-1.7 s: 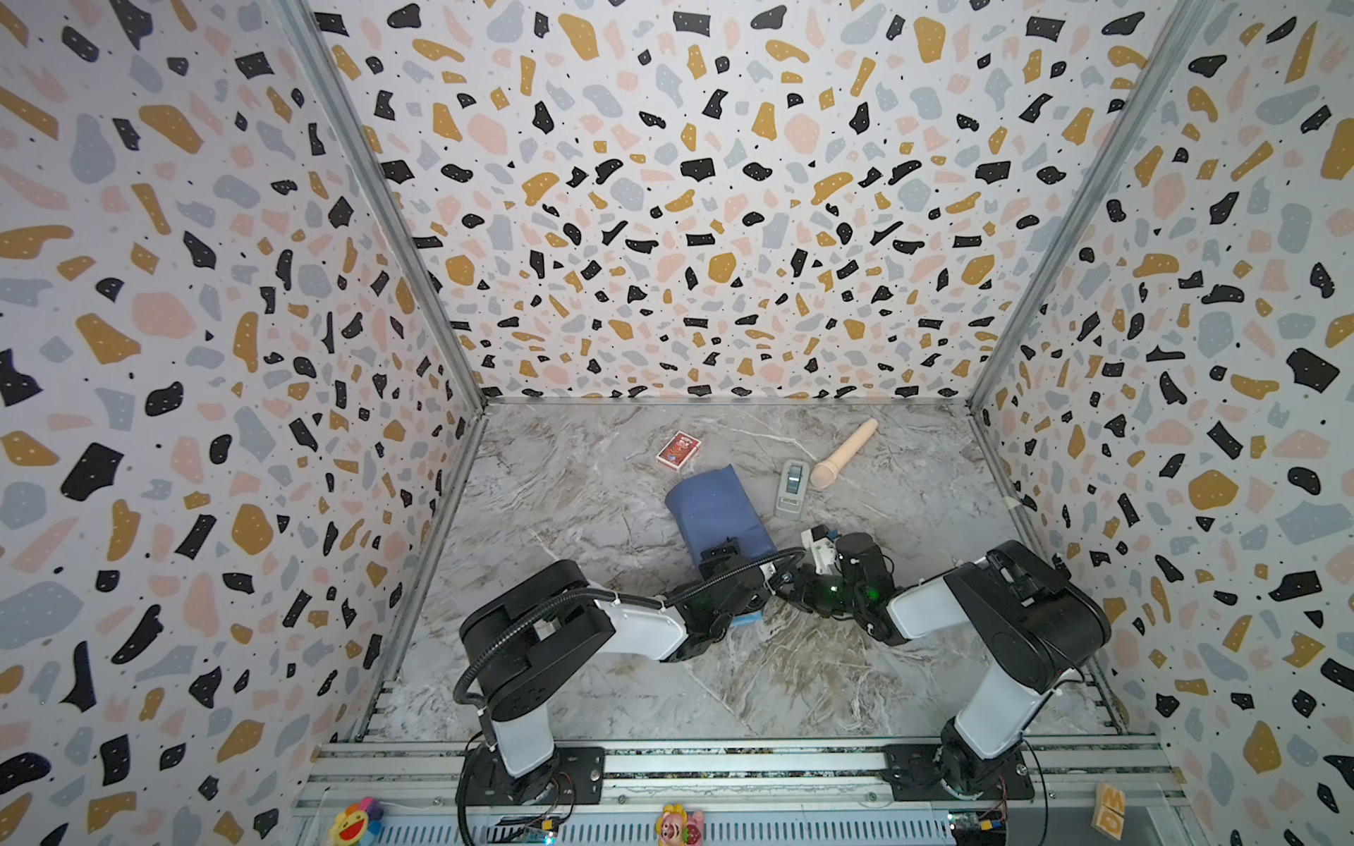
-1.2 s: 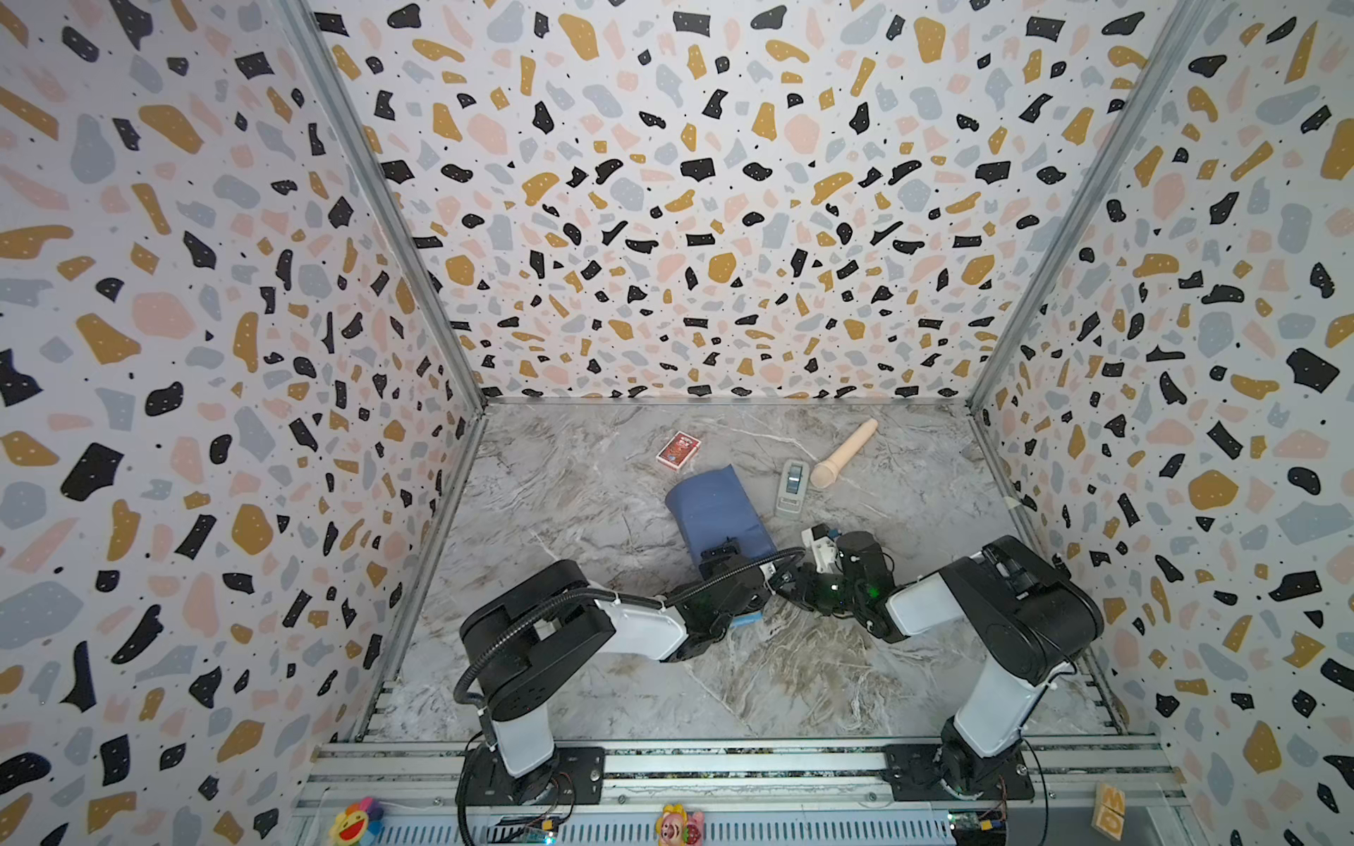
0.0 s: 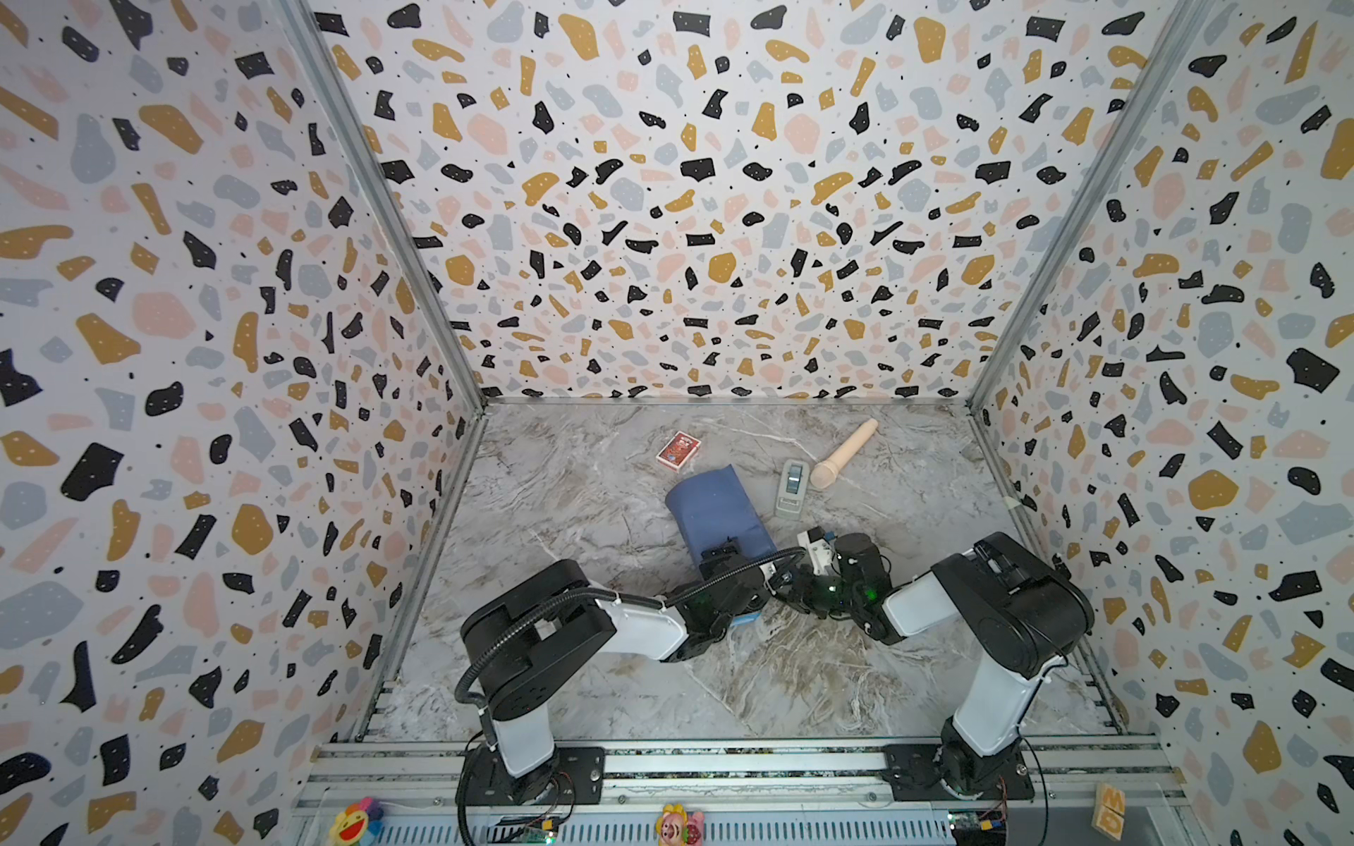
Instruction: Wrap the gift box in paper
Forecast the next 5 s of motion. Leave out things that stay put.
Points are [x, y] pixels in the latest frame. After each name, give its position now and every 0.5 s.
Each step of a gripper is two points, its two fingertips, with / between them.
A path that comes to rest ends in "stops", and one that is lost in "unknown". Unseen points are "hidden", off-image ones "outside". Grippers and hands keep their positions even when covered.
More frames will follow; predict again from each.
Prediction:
robot's left gripper: [736, 539]/[752, 573] [736, 539]/[752, 573] [736, 539]/[752, 573] [735, 539]/[752, 573] [740, 520]/[771, 560] [679, 528]/[709, 528] [639, 533]/[667, 526] [652, 599]/[682, 601] stops
robot's right gripper: [765, 587]/[765, 587] [763, 599]/[763, 599] [758, 605]/[758, 605] [762, 615]/[762, 615] [796, 550]/[803, 553] [751, 529]/[766, 534] [746, 543]/[764, 543] [691, 541]/[710, 528] [694, 554]/[711, 543] stops

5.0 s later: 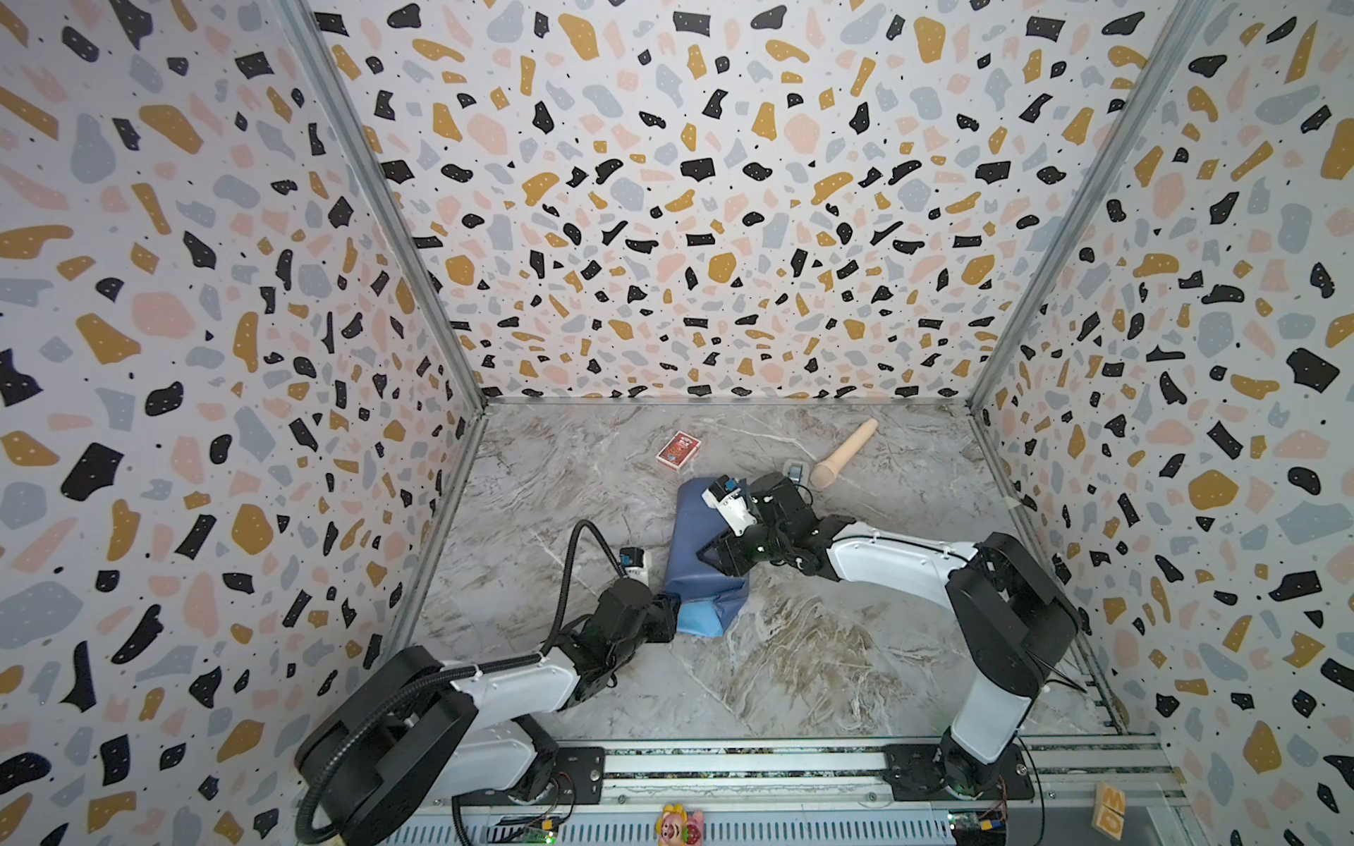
robot's left gripper: [661, 598]/[680, 597] [665, 596]/[673, 595] [672, 599]/[685, 598] [674, 596]/[689, 596] [682, 600]/[699, 600] [685, 602]/[703, 601] [683, 603]/[702, 602] [687, 602]/[706, 601] stops

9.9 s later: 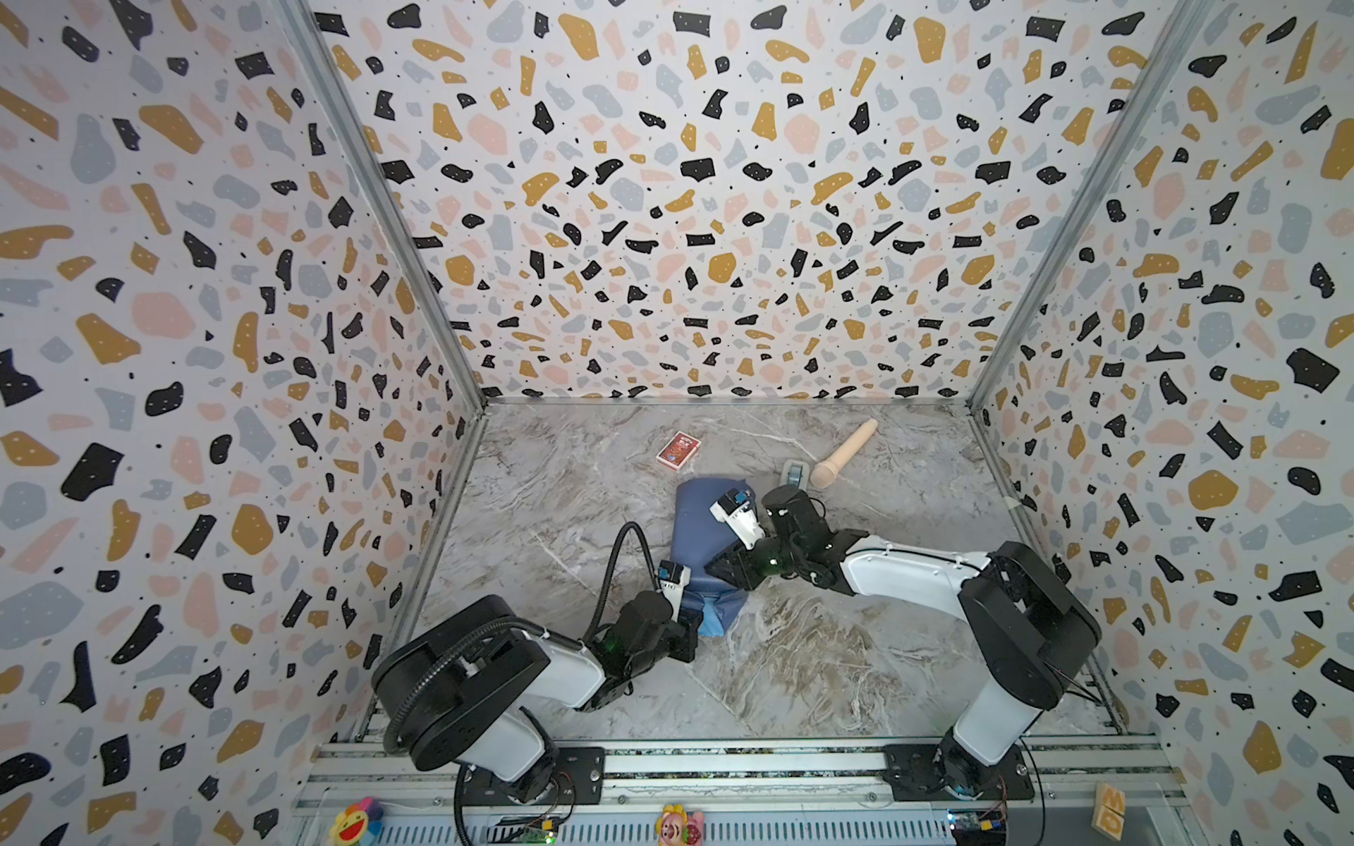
robot's left gripper: [702, 615]/[704, 615] [695, 595]/[713, 601] [648, 560]/[677, 557] [694, 572]/[720, 573] [712, 534]/[735, 538] [731, 551]/[746, 555] [734, 550]/[748, 554] [726, 544]/[748, 551] [732, 636]/[744, 654] [736, 644]/[742, 659] [743, 632]/[747, 644]
robot's right gripper: [706, 568]/[714, 562] [702, 558]/[713, 550] [737, 577]/[756, 564] [772, 596]/[785, 591] [772, 605]/[779, 603] [758, 607]/[762, 606] [749, 601]/[752, 601] stops

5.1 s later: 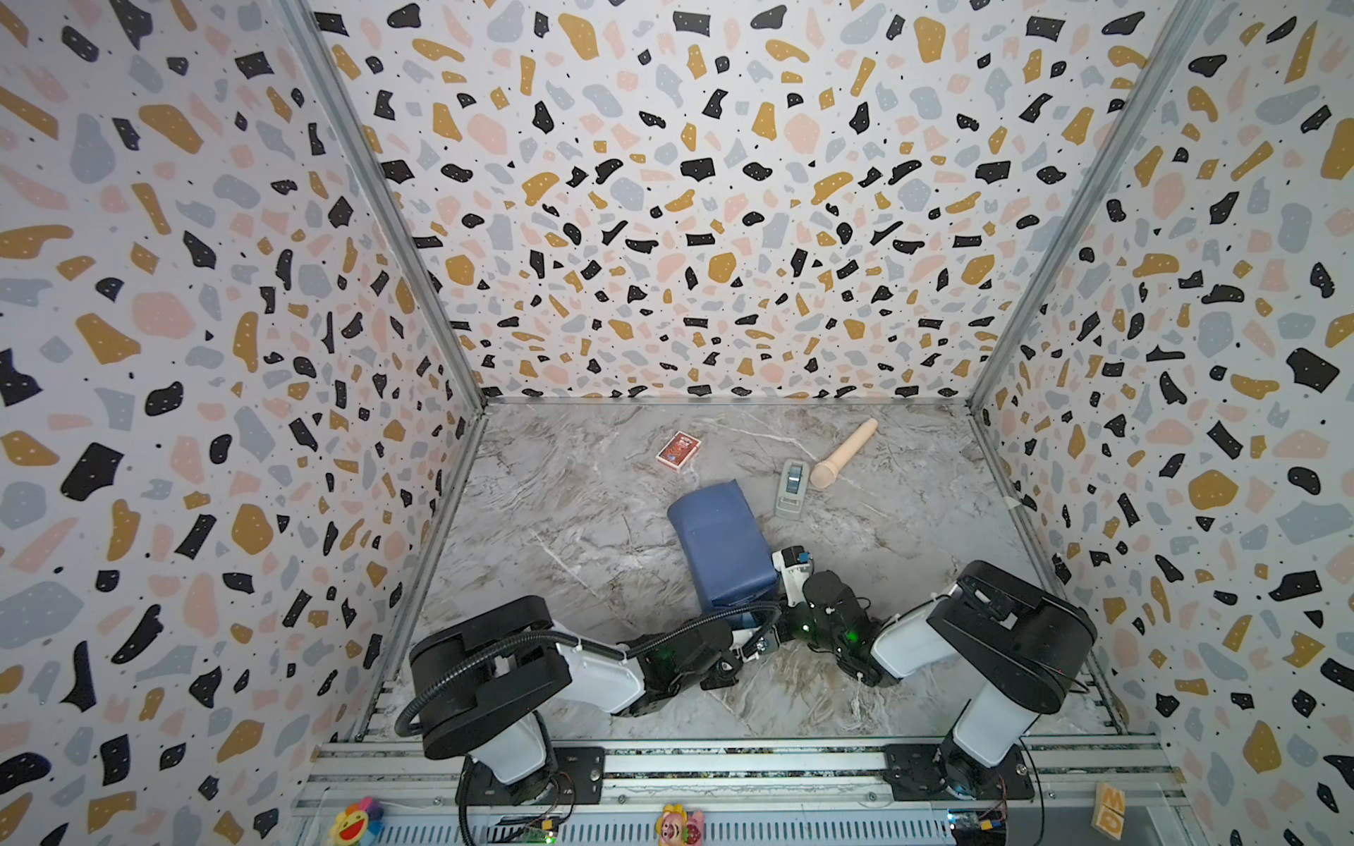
robot's right gripper: [747, 604]/[748, 604] [748, 604]/[748, 604] [748, 603]/[749, 603] [750, 597]/[752, 596] [773, 617]/[776, 616] [770, 628]/[773, 628] [761, 627]/[770, 622] [749, 623]/[751, 622] stops

